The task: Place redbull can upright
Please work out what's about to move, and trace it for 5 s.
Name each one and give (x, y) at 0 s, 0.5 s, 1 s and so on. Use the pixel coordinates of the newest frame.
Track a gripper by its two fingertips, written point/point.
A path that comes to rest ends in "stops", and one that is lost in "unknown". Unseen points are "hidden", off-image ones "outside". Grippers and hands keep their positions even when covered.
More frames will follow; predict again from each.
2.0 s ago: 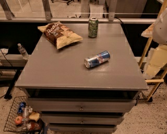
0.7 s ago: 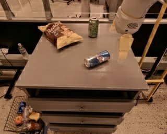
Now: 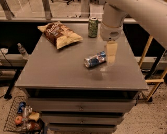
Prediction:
blue and silver Red Bull can: (97, 59) (97, 59) (97, 59) (97, 59) (97, 59) (98, 59) (97, 55) (97, 54) (96, 53) (95, 49) (95, 47)
robot gripper with yellow fingers: (110, 65)/(99, 38) (108, 69)/(95, 45) (109, 70)/(95, 47) (109, 70)/(95, 49) (107, 67)/(97, 50) (105, 64)/(99, 52) (105, 59)/(99, 48) (105, 58)/(98, 47) (104, 57)/(97, 45) (103, 52)/(94, 42) (103, 49)/(93, 39)

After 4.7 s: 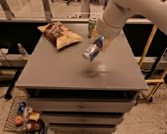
blue and silver Red Bull can: (94, 48) (96, 46) (97, 44) (97, 42) (98, 40) (100, 40) (100, 40) (101, 41) (104, 43) (105, 43) (105, 42)
robot gripper with yellow fingers: (103, 51)/(93, 41) (104, 48)/(93, 39) (104, 46)/(92, 37) (104, 43)/(92, 35) (105, 41)/(93, 34) (106, 39)/(94, 34) (106, 39)/(93, 35) (104, 38)/(93, 37) (103, 36)/(96, 40) (103, 36)/(97, 40) (104, 35)/(97, 40)

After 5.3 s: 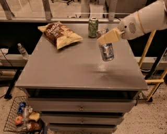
blue and silver Red Bull can: (105, 45) (103, 48) (101, 48) (102, 49) (102, 49) (102, 51) (104, 53) (105, 54) (105, 55) (104, 55) (103, 56)
robot gripper with yellow fingers: (104, 37)/(98, 42) (103, 40)/(97, 47) (102, 40)/(96, 48) (103, 40)/(96, 49) (104, 41)/(97, 50) (105, 42)/(97, 51) (106, 45)/(98, 54) (108, 46)/(100, 55) (108, 47)/(100, 55) (107, 47)/(99, 56) (106, 48)/(97, 57)

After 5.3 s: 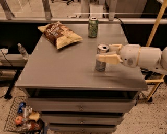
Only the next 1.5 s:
robot gripper with yellow fingers: (105, 48)/(96, 57) (110, 44)/(96, 63) (116, 43)/(100, 65) (120, 43)/(104, 66)

